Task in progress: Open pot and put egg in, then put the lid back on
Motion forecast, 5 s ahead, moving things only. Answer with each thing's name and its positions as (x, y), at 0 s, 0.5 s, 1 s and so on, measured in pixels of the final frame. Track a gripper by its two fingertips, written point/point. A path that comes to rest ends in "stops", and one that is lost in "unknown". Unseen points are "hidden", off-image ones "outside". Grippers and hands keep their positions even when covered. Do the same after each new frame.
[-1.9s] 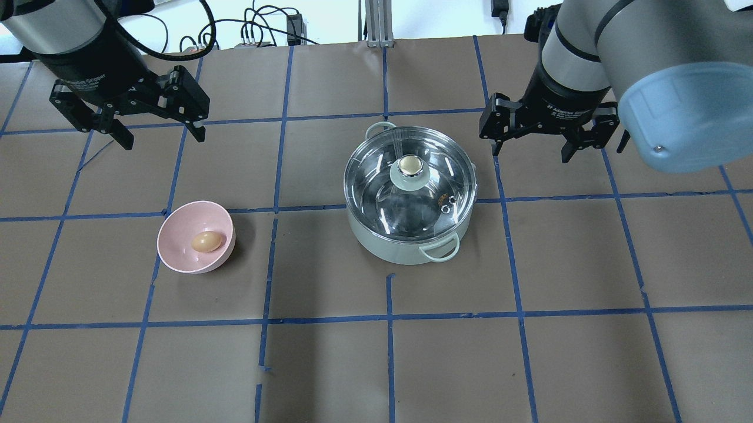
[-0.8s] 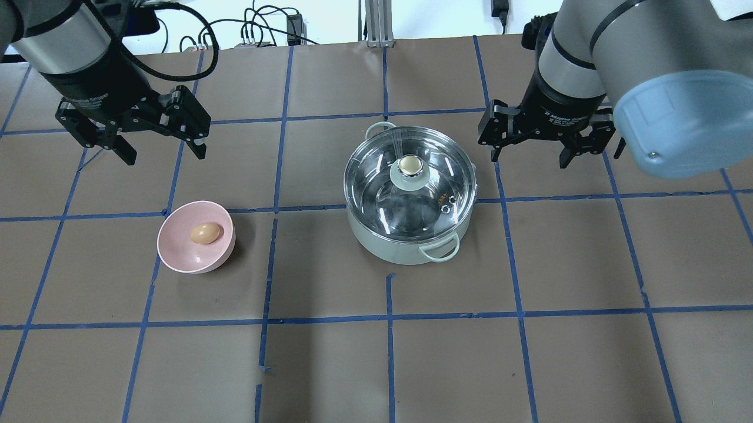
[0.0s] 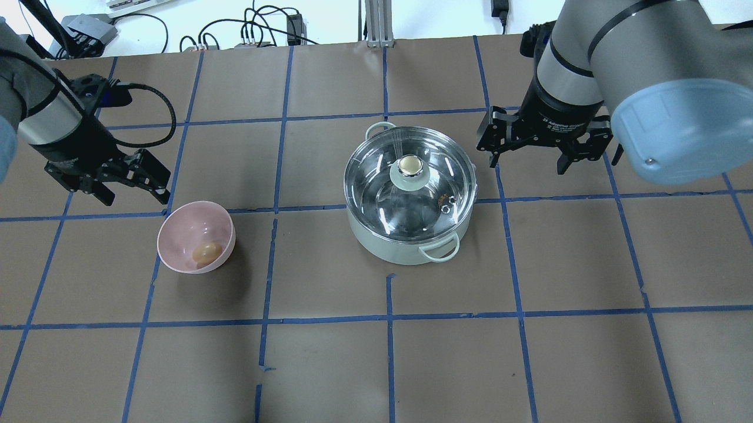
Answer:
brown egg: (206, 254) (206, 241) (205, 239) (205, 239) (206, 240) (206, 240) (209, 242) (209, 244) (208, 240) stops
robot's left gripper: (115, 202)/(167, 200) (138, 224)/(184, 226) (154, 224)/(197, 231) (168, 220)/(208, 233) (171, 217)/(208, 235) (180, 215)/(213, 235) (178, 224)/(206, 250) (184, 224)/(207, 253) (189, 224)/(206, 257) (192, 223)/(203, 259) (196, 224)/(205, 260)
robot's right gripper: (495, 162)/(557, 169) (495, 162)/(557, 169) (498, 154)/(561, 161) (499, 151)/(562, 159) (493, 150)/(554, 157) (478, 141)/(538, 149) (420, 136)/(474, 144) (386, 163)/(437, 169) (387, 172)/(436, 174) (395, 169)/(422, 170) (405, 153)/(432, 154)

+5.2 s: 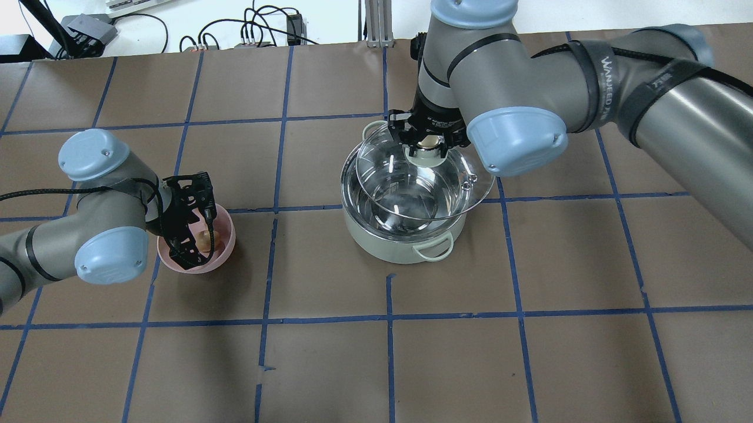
brown egg: (205, 240) (207, 235) (208, 240) (206, 237) (206, 239) (207, 239) (206, 230) (203, 211) (225, 175) (282, 157) (336, 168)
glass pot lid: (425, 166) (450, 160) (520, 147) (550, 151) (552, 155) stops
robot's left gripper: (196, 224)/(203, 261) (199, 221)/(201, 259) (200, 222)/(203, 258) (202, 229)/(206, 255) (204, 231)/(208, 256) (205, 235)/(208, 253) (204, 232)/(208, 250) (196, 213)/(200, 232) (211, 172)/(221, 190) (276, 150)/(296, 162) (339, 160)/(362, 165)
robot's right gripper: (414, 150)/(442, 152) (436, 146)/(464, 147) (509, 128)/(540, 128) (538, 133)/(570, 132) (539, 137)/(571, 136) stops

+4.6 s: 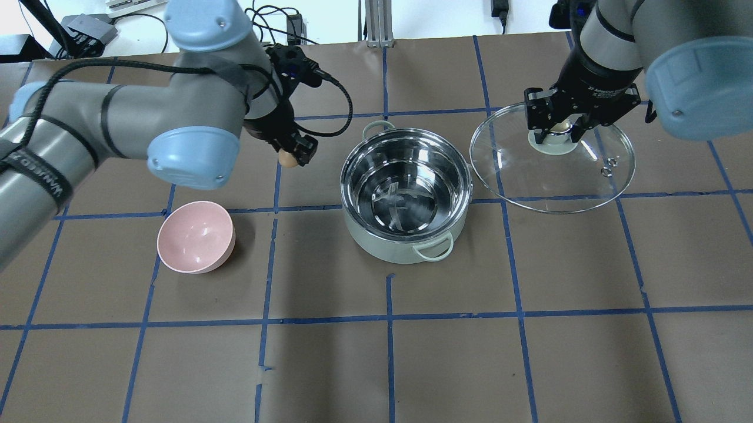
brown egg: (288, 156) (342, 169) (365, 181) (368, 192) stops
glass pot lid: (553, 156) (556, 157) (558, 158) (561, 159) (563, 157) (557, 156) (513, 159) (447, 162) (407, 163) (390, 165) (387, 175)
robot's left gripper: (285, 150)/(305, 161) (343, 162)/(366, 166) (360, 178)/(382, 183) (356, 181)/(379, 187) (346, 165)/(384, 175) (278, 143)/(328, 150) (180, 147)/(238, 142) (120, 150)/(186, 139) (111, 151)/(180, 140) (112, 160)/(181, 150) (110, 151)/(178, 141)
robot's right gripper: (541, 138)/(572, 137) (544, 140)/(575, 138) (545, 141)/(577, 139) (549, 141)/(580, 139) (555, 140)/(586, 138) (549, 137)/(580, 136) (504, 140)/(535, 141) (429, 144)/(459, 146) (398, 146)/(426, 148) (380, 148)/(407, 149) (378, 160)/(405, 160)

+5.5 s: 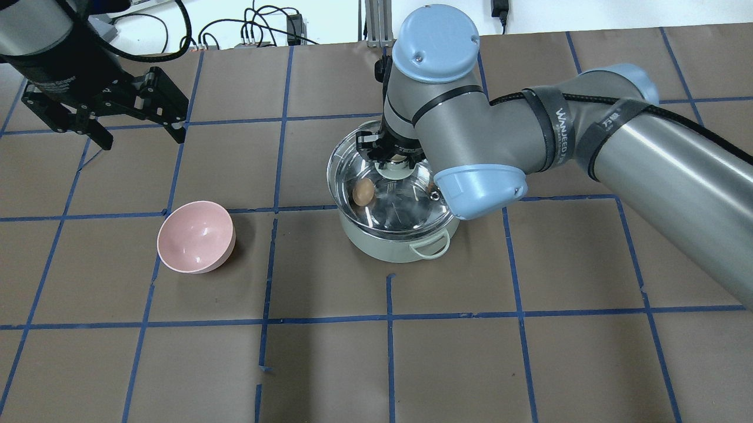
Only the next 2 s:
robot's right gripper: (384, 162)/(410, 163) (388, 165)/(414, 165) (389, 167)/(415, 167) (383, 164)/(420, 165) (395, 145)/(443, 143)

